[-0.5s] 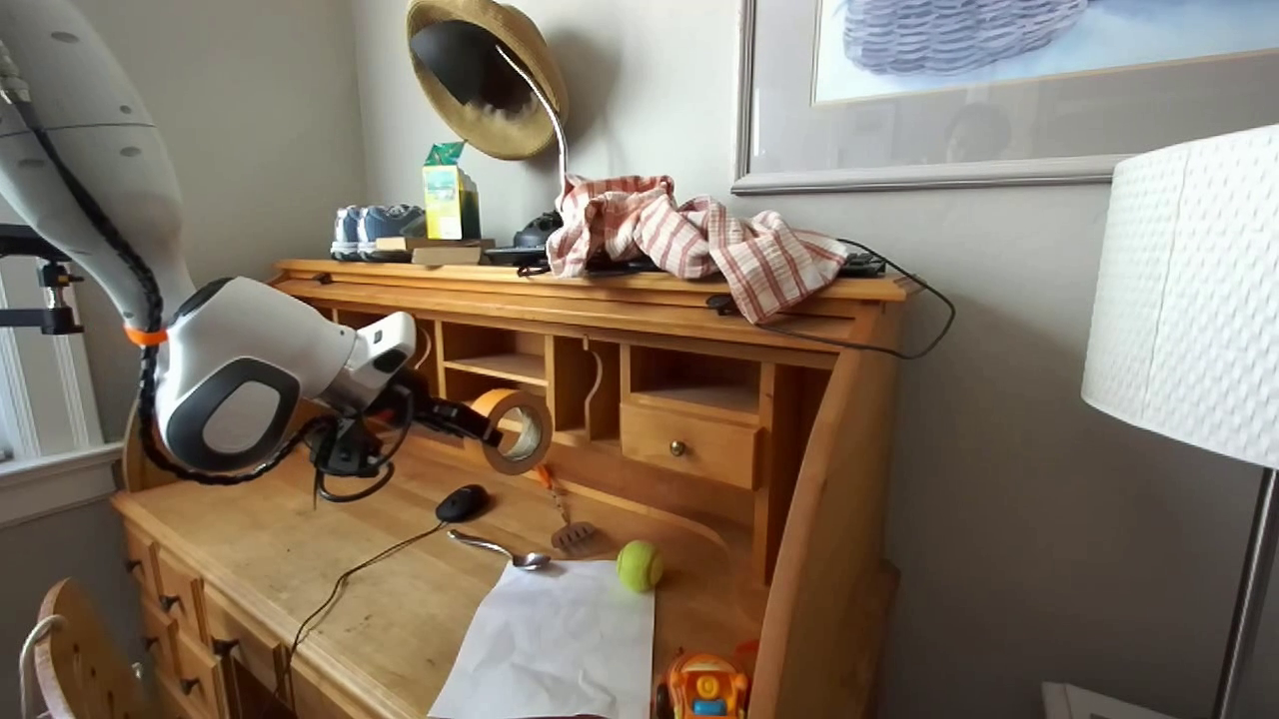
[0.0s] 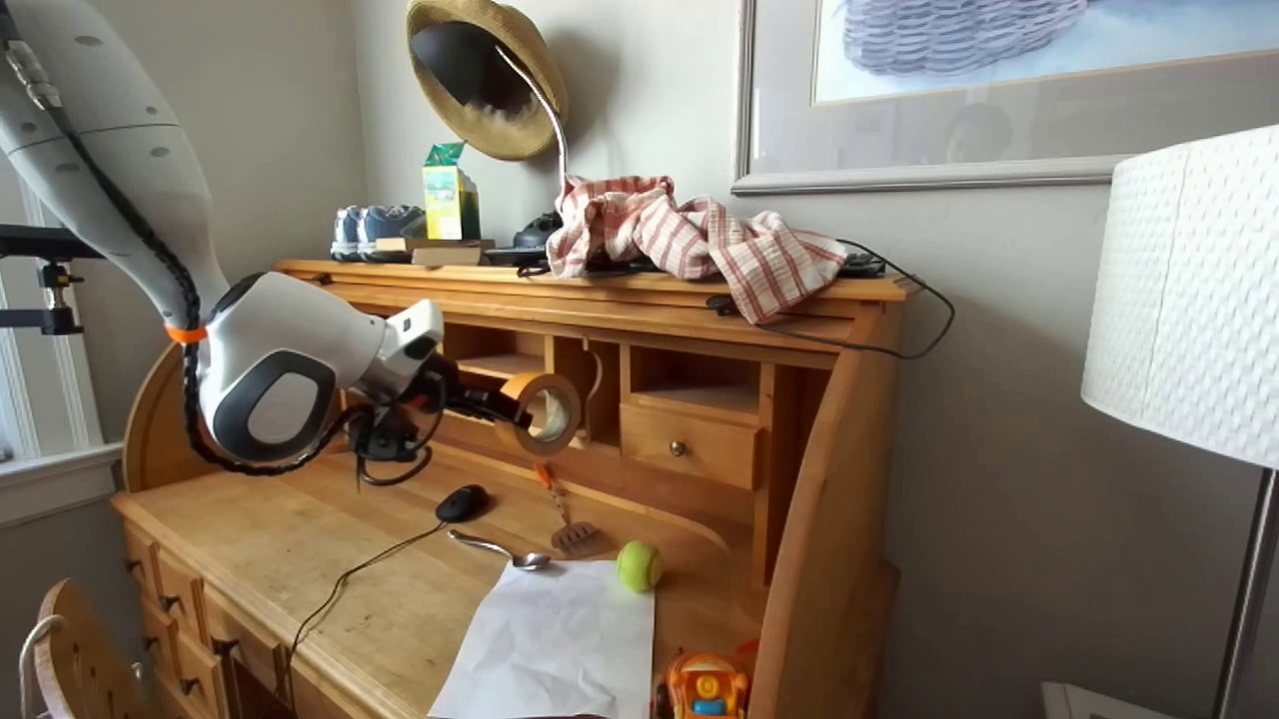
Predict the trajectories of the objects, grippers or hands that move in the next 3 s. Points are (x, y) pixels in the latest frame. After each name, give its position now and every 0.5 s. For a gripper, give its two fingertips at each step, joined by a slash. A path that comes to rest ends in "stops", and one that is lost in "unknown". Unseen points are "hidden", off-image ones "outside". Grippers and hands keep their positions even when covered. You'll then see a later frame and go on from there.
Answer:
roll of brown packing tape: (540, 413) (542, 407) (544, 402) (546, 407) (549, 404) (561, 394) (572, 392)
gripper: (527, 422)/(507, 420) (536, 411)/(515, 410) (534, 411)/(512, 409) (537, 420)/(514, 417) (539, 419)/(516, 417) (554, 405)/(531, 403) (571, 400)/(548, 399)

